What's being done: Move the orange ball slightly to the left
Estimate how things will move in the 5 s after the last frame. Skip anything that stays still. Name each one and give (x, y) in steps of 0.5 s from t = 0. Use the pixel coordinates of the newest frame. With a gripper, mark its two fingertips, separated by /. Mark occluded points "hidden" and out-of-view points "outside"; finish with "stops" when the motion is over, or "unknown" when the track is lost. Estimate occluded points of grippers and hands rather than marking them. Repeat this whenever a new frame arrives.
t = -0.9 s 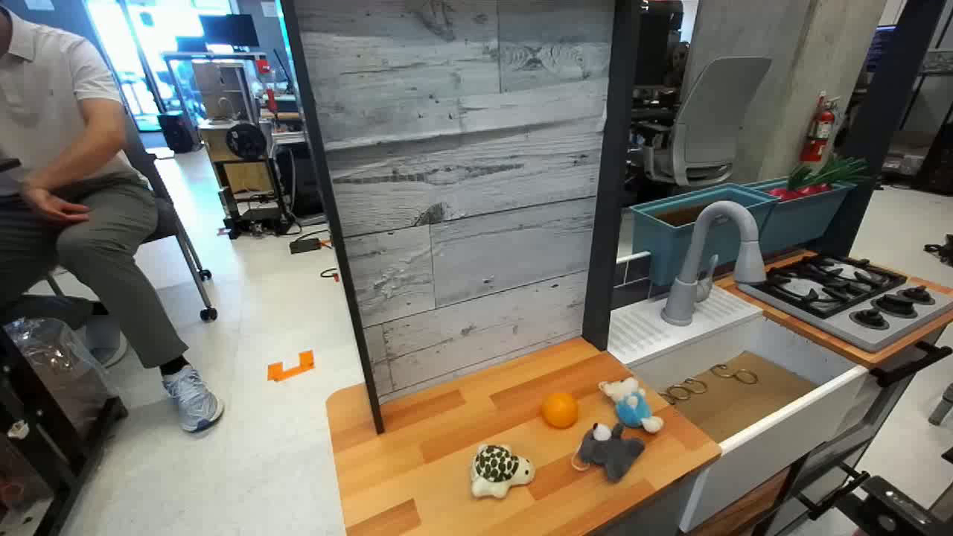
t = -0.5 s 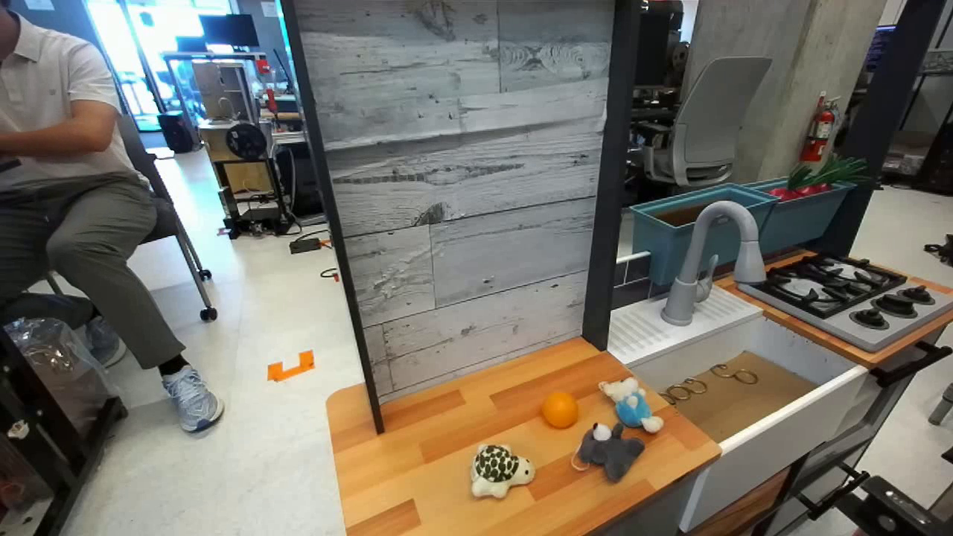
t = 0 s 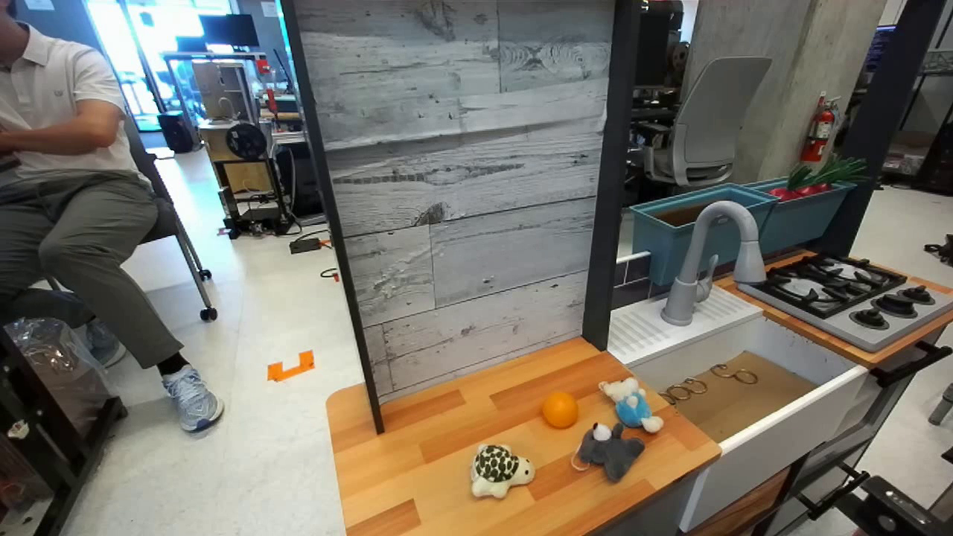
orange ball: (560, 409) (560, 409) (560, 409) (560, 409) (560, 409) (560, 409) (560, 409) (560, 409) (559, 409) (558, 409) (541, 402)
black robot gripper: outside outside outside (742, 230)/(827, 209) (659, 305)/(732, 277) (619, 337)/(685, 310) (587, 373)/(649, 341) (568, 400)/(625, 364) (556, 417)/(601, 385) (544, 434)/(578, 407) (529, 421)/(558, 398)

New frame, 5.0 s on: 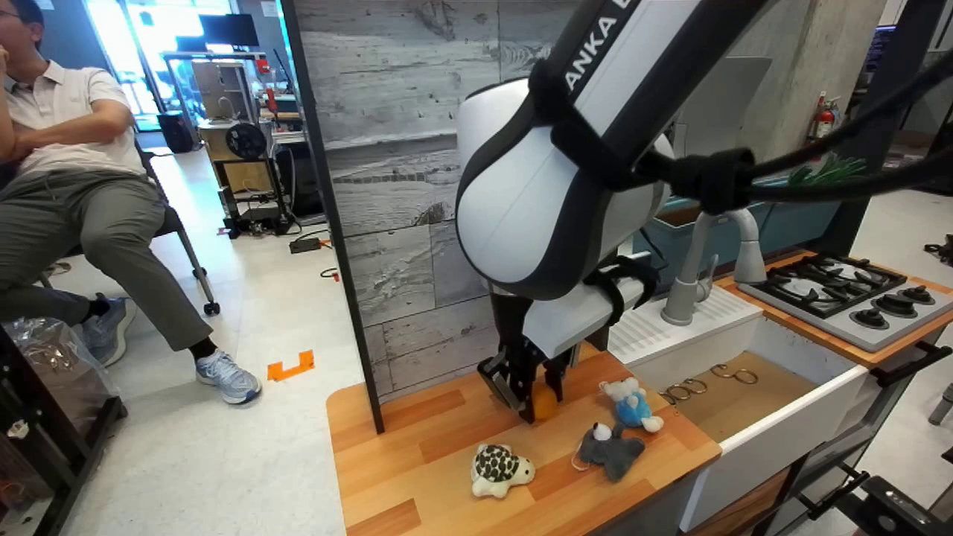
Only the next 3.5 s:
orange ball: (541, 402) (503, 397) (492, 410) (489, 416) stops
black robot gripper: (529, 421)/(558, 398) (491, 418)/(521, 394) (480, 432)/(509, 407) (475, 438)/(508, 408) (481, 437)/(523, 400) (491, 434)/(542, 391) (537, 437)/(595, 392) (615, 448)/(677, 404)

